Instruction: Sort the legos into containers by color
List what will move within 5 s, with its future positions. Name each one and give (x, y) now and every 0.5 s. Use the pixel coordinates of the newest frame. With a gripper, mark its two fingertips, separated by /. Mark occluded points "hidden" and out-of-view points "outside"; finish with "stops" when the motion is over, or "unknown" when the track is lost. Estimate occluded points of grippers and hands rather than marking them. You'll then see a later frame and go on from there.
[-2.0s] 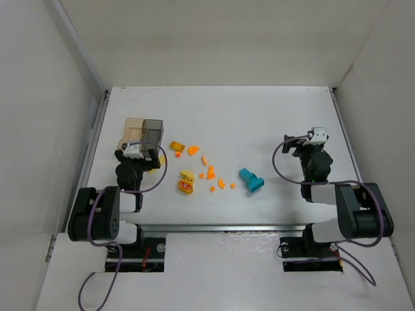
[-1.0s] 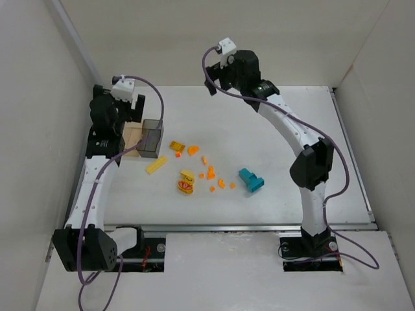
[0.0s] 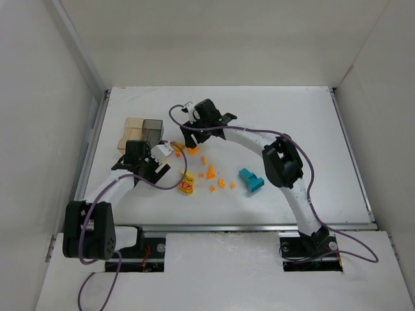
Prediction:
long yellow lego plate: (156, 165) (156, 165) hidden (161, 166) hidden hidden (137, 135) hidden hidden hidden hidden
robot's left gripper: (143, 161)/(157, 176) (142, 160)/(157, 173) (150, 166)/(158, 173) (153, 167)/(157, 172) (125, 122)/(132, 122) (122, 128)/(134, 128) (131, 118)/(147, 126) (182, 128)/(178, 144) (183, 141)/(176, 154) (178, 144)/(175, 150) (168, 120)/(171, 125)
robot's right gripper: (186, 146)/(197, 138) (185, 141)/(196, 133) (186, 143)/(197, 133) (189, 145)/(200, 135) (194, 137)/(205, 130) (195, 139)/(206, 132) (197, 137)/(209, 129) (210, 134)/(223, 128) (216, 131)/(228, 126) stops

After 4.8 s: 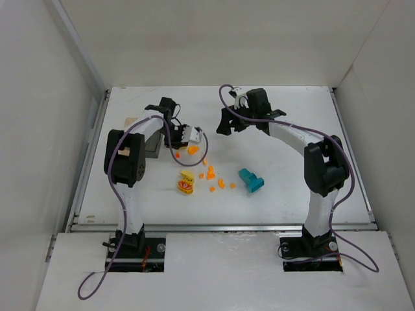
golden yellow lego brick: hidden (137, 104) hidden (132, 139) (132, 138) hidden (132, 137) hidden hidden (132, 137) (132, 137)
orange half-round lego: (193, 150) (193, 150) (193, 150) (193, 150) (193, 150) hidden hidden hidden (185, 137) hidden (130, 145)
robot's left gripper: (180, 142)/(179, 148) (133, 109)/(140, 111) (131, 128)/(137, 129) (123, 129)/(139, 132) (114, 104)/(135, 119) (179, 117)/(191, 134) (186, 137)/(198, 153) (188, 146)/(194, 153) (186, 145)/(188, 146) (127, 117)/(130, 117) (122, 135)/(136, 137)
robot's right gripper: (217, 131)/(229, 126) (217, 132)/(229, 126) (217, 131)/(230, 126) (212, 139)/(227, 132) (212, 144)/(227, 136) (221, 141)/(238, 136) (225, 141)/(242, 137) (226, 141)/(243, 136) stops

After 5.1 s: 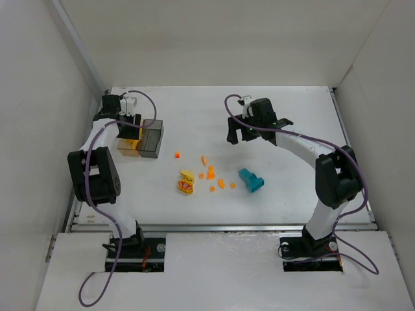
orange half-round lego: (130, 145) hidden hidden hidden hidden (132, 148) (131, 149) (131, 150) (130, 150) (132, 151) (135, 152)
tiny dark orange lego cube: (177, 155) (177, 155) hidden hidden hidden hidden hidden hidden hidden (127, 153) (128, 153)
robot's left gripper: (122, 136)/(137, 137) (175, 133)/(183, 144) (173, 150)/(177, 161) (177, 153)/(178, 157) (169, 143)/(172, 146) (127, 137)/(131, 136) (123, 141)/(137, 141) (122, 135)/(136, 136) (135, 141)/(143, 142) (141, 146)/(143, 146) (140, 147)/(151, 147)
robot's right gripper: (228, 139)/(244, 134) (228, 139)/(244, 134) (228, 141)/(245, 136) (228, 141)/(245, 136) (228, 141)/(245, 136) (213, 148)/(230, 140) (206, 155)/(219, 147) (200, 162)/(208, 155) stops

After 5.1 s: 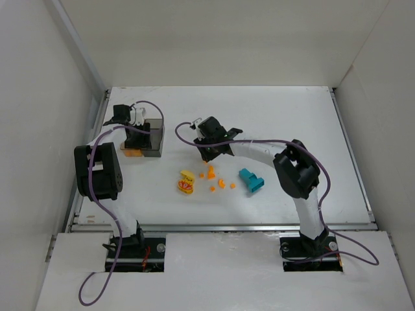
slim orange lego piece: (204, 160) (204, 160) (201, 151) (190, 119) (190, 128) (190, 131) (190, 133) (188, 129) (183, 124) hidden hidden
robot's left gripper: (140, 147)/(151, 147) (136, 135)/(151, 137) (139, 107)/(153, 119) (188, 122)/(190, 133) (190, 126)/(190, 132) (191, 131)/(191, 133) (191, 135)/(191, 137) (188, 129)/(189, 131) (156, 117)/(158, 118) (128, 125)/(131, 125) (121, 131)/(138, 132)
robot's right gripper: (203, 159)/(207, 156) (203, 161)/(206, 159) (200, 150)/(200, 150) (189, 122)/(189, 122) (191, 131)/(191, 131) (190, 133)/(190, 133) (189, 138)/(192, 130) (191, 140)/(194, 131) (195, 140)/(200, 132) (199, 143)/(206, 138) (199, 149)/(210, 141)

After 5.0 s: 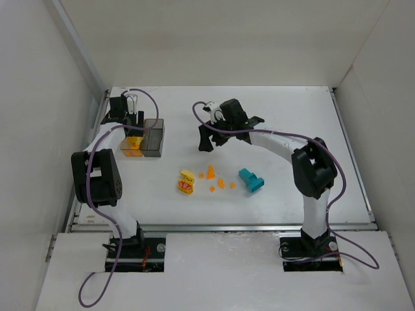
small orange lego wedge: (211, 170) (211, 170) (211, 170) (211, 170) (211, 170) (211, 169) (211, 168) (196, 137) (176, 123) (166, 130) (162, 127)
robot's left gripper: (121, 131)/(138, 132) (103, 128)/(124, 124) (94, 141)/(119, 133) (100, 145)/(126, 139) (101, 148)/(127, 143) (112, 146)/(138, 144) (116, 146)/(140, 145) (136, 130)/(154, 140) (153, 119)/(166, 131) (157, 121)/(167, 130) (162, 126)/(163, 127)
robot's right gripper: (199, 149)/(211, 141) (205, 155)/(216, 149) (208, 164)/(219, 160) (208, 167)/(217, 164) (210, 168)/(219, 165) (211, 168)/(215, 167) (213, 167)/(215, 167) (199, 118)/(202, 118) (176, 116)/(179, 115) (163, 122)/(166, 121) (163, 121)/(166, 120)

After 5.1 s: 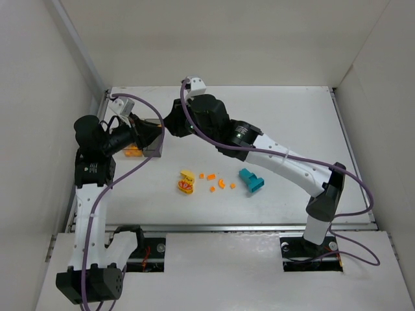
robot's left gripper: (161, 126)/(163, 127) (157, 128)/(159, 129) (132, 134)/(134, 134) (131, 140)/(134, 141) (123, 142)/(140, 143) (113, 130)/(135, 130) (113, 139)/(137, 140) (112, 143)/(137, 143) (114, 145)/(137, 145) (114, 146)/(138, 146) (133, 141)/(152, 155)
robot's right gripper: (163, 121)/(165, 120) (150, 128)/(169, 122) (163, 128)/(187, 124) (188, 113)/(211, 111) (179, 111)/(201, 105) (190, 133)/(211, 125) (208, 180)/(224, 171) (207, 181)/(219, 175) (206, 178)/(216, 174) (208, 177)/(215, 174) (194, 150)/(200, 148)

